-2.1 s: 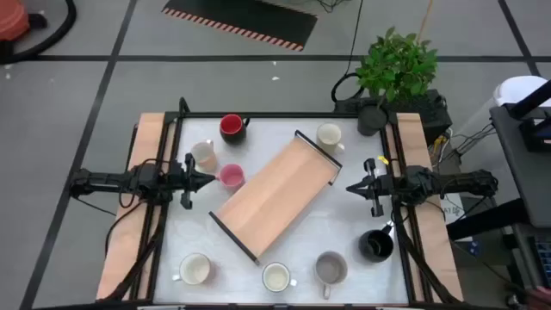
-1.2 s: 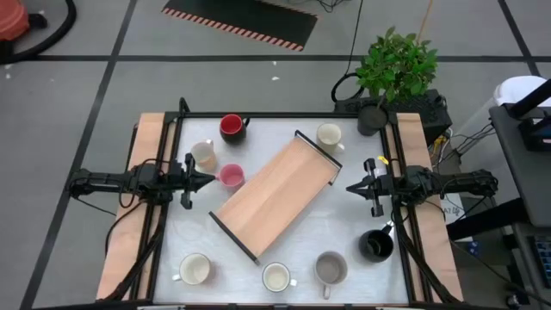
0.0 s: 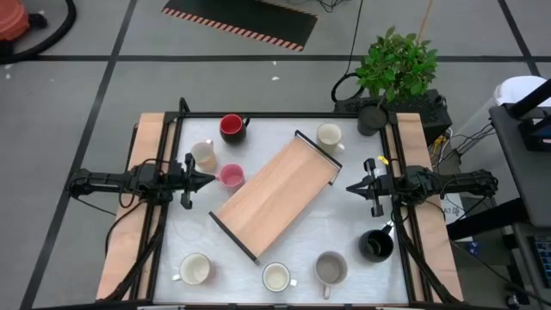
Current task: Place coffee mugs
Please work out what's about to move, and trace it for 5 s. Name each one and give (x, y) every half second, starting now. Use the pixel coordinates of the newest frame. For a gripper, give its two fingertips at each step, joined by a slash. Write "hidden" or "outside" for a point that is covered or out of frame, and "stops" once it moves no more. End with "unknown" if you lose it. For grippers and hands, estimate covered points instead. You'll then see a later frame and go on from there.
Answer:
robot's right gripper: (345, 191)/(345, 191) (345, 191)/(345, 191) (345, 191)/(345, 191) (345, 191)/(345, 191) (345, 191)/(345, 191) (346, 190)/(346, 190) (352, 186)/(352, 186) (354, 173)/(354, 173) (341, 160)/(341, 160) (329, 141)/(329, 141) (307, 140)/(307, 140)

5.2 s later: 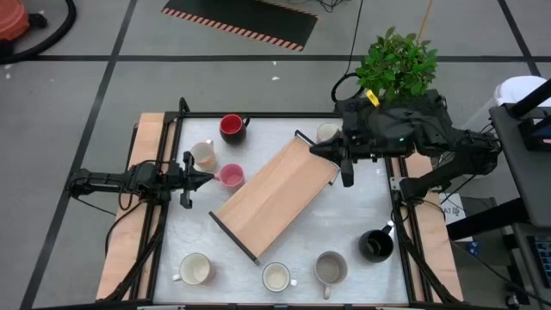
black mug: (376, 245) (376, 245) (376, 245) (376, 245) (376, 245) (376, 245) (376, 245) (376, 245) (374, 246) (363, 238) (348, 224)
robot's right gripper: (310, 153)/(310, 153) (314, 161)/(314, 161) (310, 191)/(310, 191) (323, 191)/(323, 191) (339, 211)/(339, 211) (361, 229)/(361, 228) (372, 229)/(372, 218) (374, 237)/(373, 225) (374, 233)/(374, 230) (368, 235)/(368, 234) (354, 227)/(355, 227)

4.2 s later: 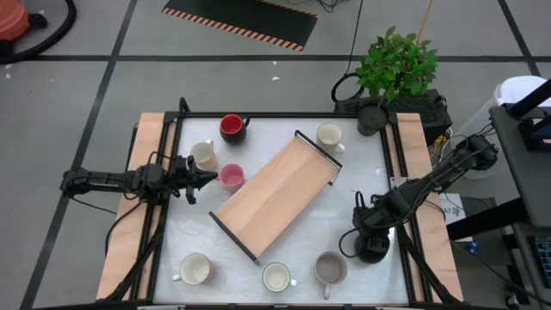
black mug: (372, 246) (357, 232) (342, 218) (329, 202) (321, 181) (314, 159) (313, 151) (323, 161) (331, 167) stops
robot's right gripper: (372, 231)/(372, 231) (362, 230)/(362, 230) (350, 220)/(350, 220) (344, 200)/(344, 200) (329, 171)/(329, 171) (323, 148)/(323, 148) (325, 151)/(325, 151) (340, 162)/(340, 162) (345, 162)/(345, 162) stops

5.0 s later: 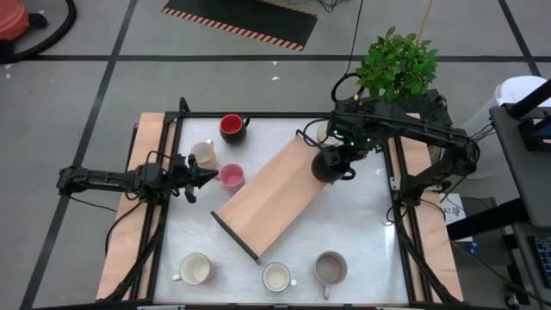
black mug: (331, 167) (330, 168) (330, 170) (329, 171) (330, 171) (331, 171) (326, 171) (318, 165) (323, 162) stops
robot's right gripper: (346, 160)/(347, 160) (346, 163)/(349, 162) (343, 161)/(347, 160) (338, 160)/(342, 159) (334, 159)/(341, 158) (328, 158)/(342, 156) (328, 158)/(336, 157) (327, 157)/(327, 157) (340, 155)/(340, 155) stops

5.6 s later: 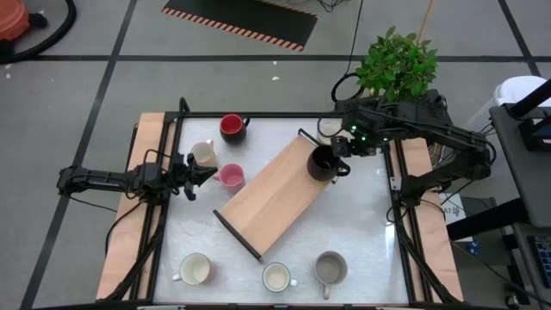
black mug with red interior: (233, 129) (233, 129) (233, 129) (233, 129) (233, 129) (233, 129) (233, 129) (233, 129) (236, 127) (253, 103) (269, 96)
robot's left gripper: (217, 170)/(217, 170) (213, 155)/(213, 155) (231, 131)/(231, 131) (215, 100)/(215, 100) (220, 113)/(221, 116) (225, 115)/(227, 130) (230, 122)/(231, 137) (233, 130)/(234, 142) (233, 138)/(233, 139) (251, 117)/(251, 118) (264, 108)/(265, 109)
robot's right gripper: (340, 154)/(352, 153) (354, 134)/(365, 135) (354, 131)/(365, 132) (353, 132)/(364, 133) (350, 137)/(362, 138) (347, 134)/(358, 135) (344, 132)/(355, 133) (343, 131)/(354, 133) (342, 130)/(352, 131) (342, 128)/(353, 129) (337, 126)/(348, 127)

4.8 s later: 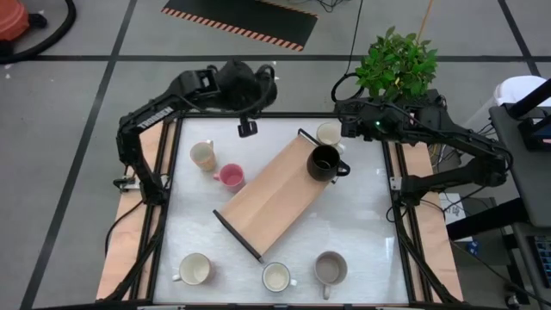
black mug with red interior: (261, 90) (281, 106) (294, 138) (294, 144) (295, 150) stops
robot's left gripper: (260, 106)/(260, 107) (278, 123)/(278, 125) (289, 152)/(288, 154) (291, 158)/(291, 161) (291, 163)/(291, 166) (295, 157)/(294, 168) (288, 136)/(288, 154) (271, 154)/(271, 162) (280, 171)/(280, 175) (285, 170)/(285, 175) (289, 165)/(288, 169)

